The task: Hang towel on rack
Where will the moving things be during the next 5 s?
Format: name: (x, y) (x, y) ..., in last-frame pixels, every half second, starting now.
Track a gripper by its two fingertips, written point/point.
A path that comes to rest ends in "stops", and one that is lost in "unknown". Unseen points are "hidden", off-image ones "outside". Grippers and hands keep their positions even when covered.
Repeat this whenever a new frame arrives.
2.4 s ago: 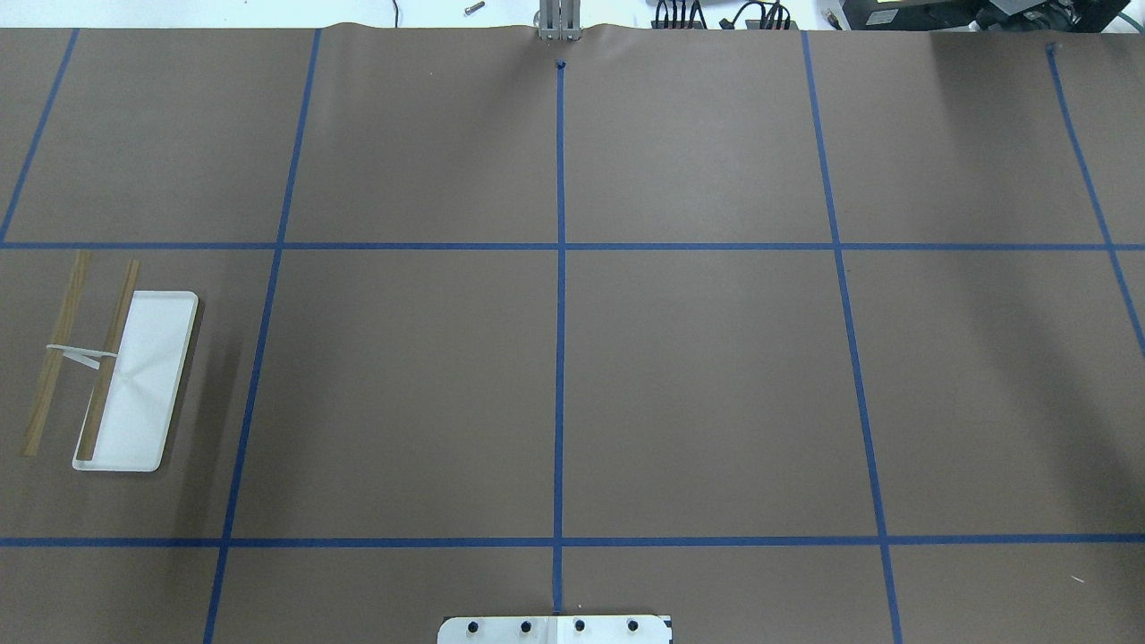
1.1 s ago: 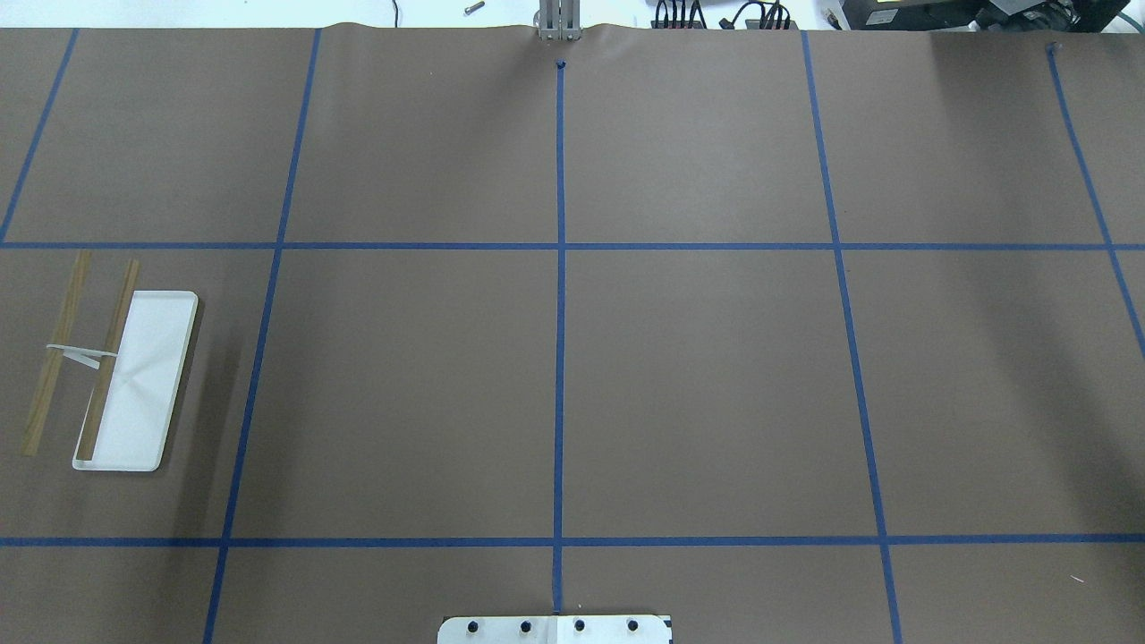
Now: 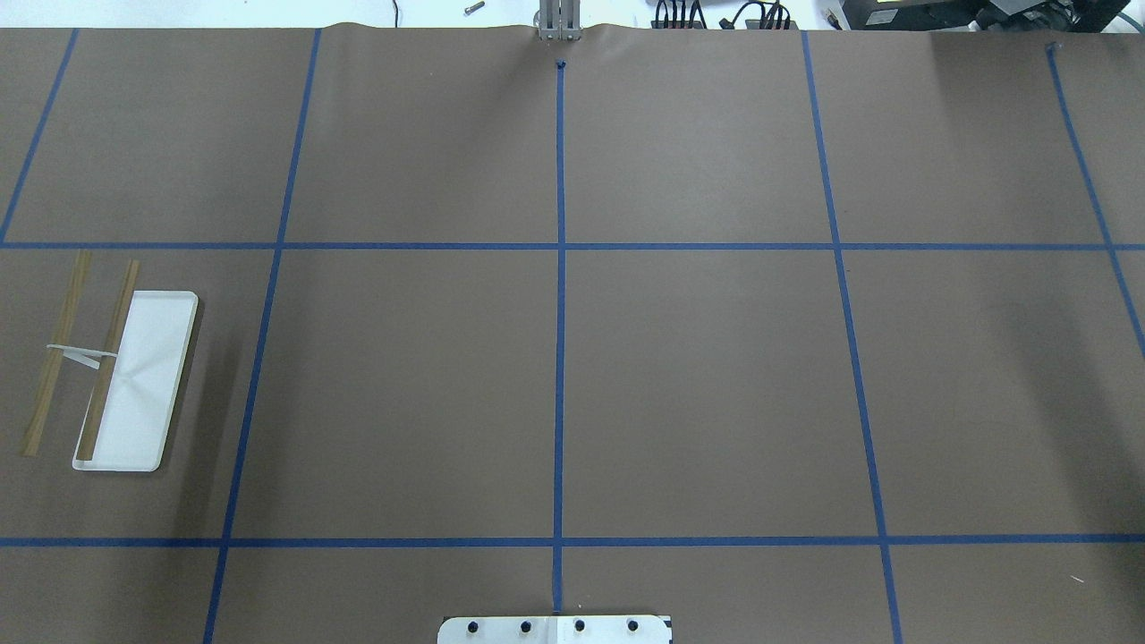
blue towel: hidden hidden hidden hidden hidden hidden hidden hidden hidden (1141, 186) (1086, 168)
robot's left gripper: outside outside outside outside outside outside outside outside outside outside (18, 140)/(78, 97)

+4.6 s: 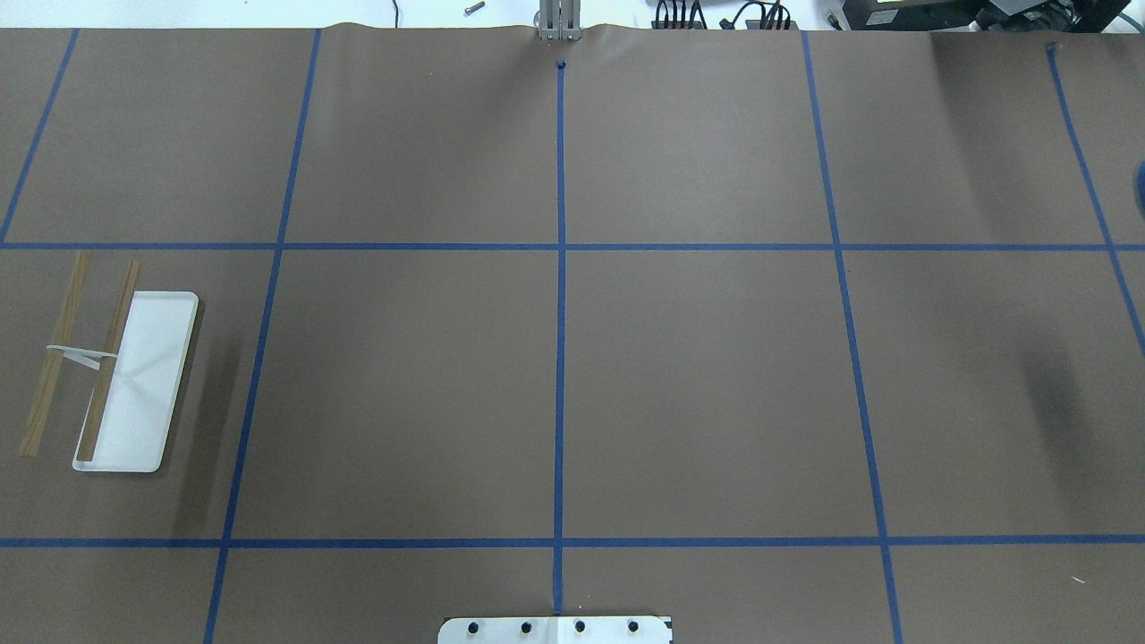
blue towel: (1141, 186) (1071, 164) (941, 154) (805, 126) (710, 119) (637, 125) (630, 149) (620, 156) (611, 156) (618, 161) (622, 161)
robot's left gripper: outside (58, 138)/(117, 90) (263, 171)/(315, 101) (389, 218)/(420, 135) (501, 252)/(521, 164) (518, 242)/(534, 152) (509, 214)/(521, 125) (522, 202)/(530, 114) (547, 223)/(554, 135) (568, 236)/(575, 165) (574, 192)/(575, 190)
robot's right gripper: outside outside (999, 56)/(1002, 56) (846, 20)/(849, 20) outside (660, 11)/(663, 11) (644, 36)/(646, 36) (631, 42)/(634, 41) (617, 39)/(619, 39) (608, 41)/(611, 41) (618, 49)/(621, 49)

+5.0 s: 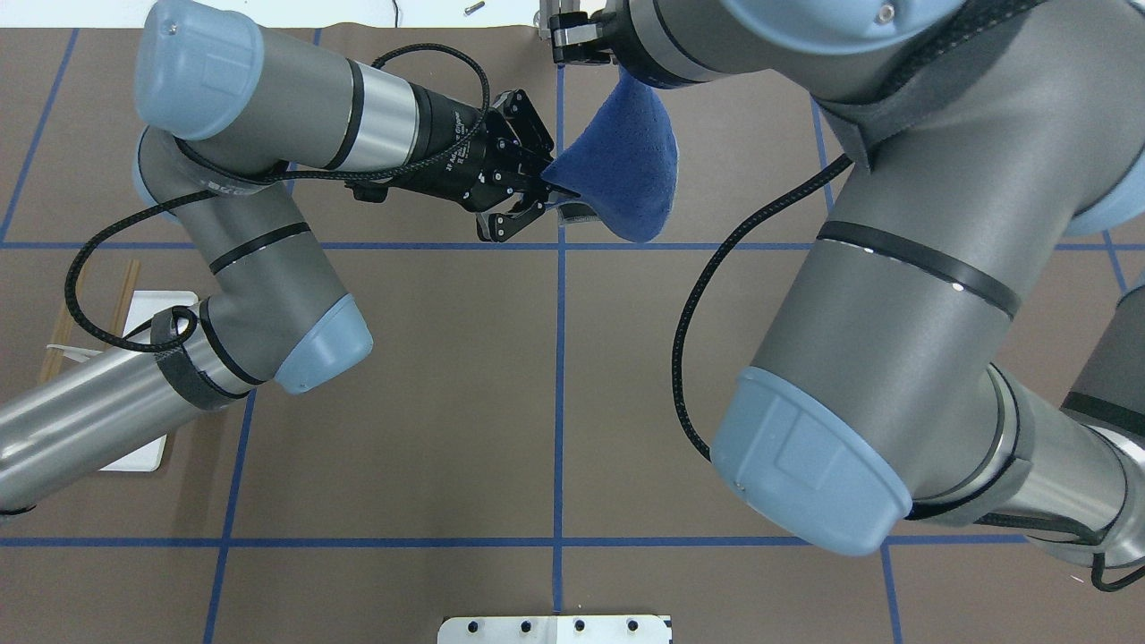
blue towel: (623, 161) (506, 202) (412, 213) (295, 268) (154, 336) (100, 361) (67, 376) (54, 381) (60, 389) stops
robot's left gripper: (574, 191)/(574, 188) (515, 170)/(515, 168) (412, 161)/(413, 160) (284, 230)/(286, 229) (153, 303)/(154, 302) (37, 336)/(38, 336) outside outside outside outside outside
robot's right gripper: (619, 50)/(623, 50) (651, 93)/(712, 85) (661, 107)/(761, 94) (694, 106)/(792, 94) (721, 108)/(817, 98) (722, 110)/(818, 101) (719, 114)/(815, 105) (719, 115)/(814, 105) (719, 115)/(815, 105) (721, 114)/(816, 105) (738, 113)/(834, 104)

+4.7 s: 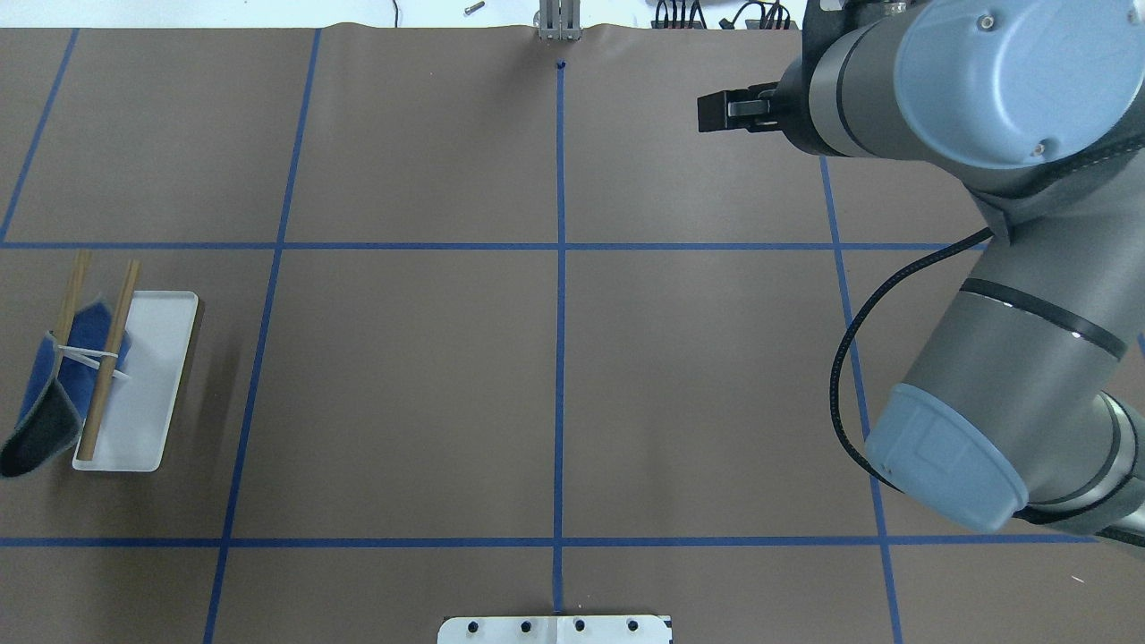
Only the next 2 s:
robot's right gripper: (723, 114)/(819, 105) (773, 112)/(868, 105) (903, 128)/(998, 116) (1057, 146)/(1143, 128) outside

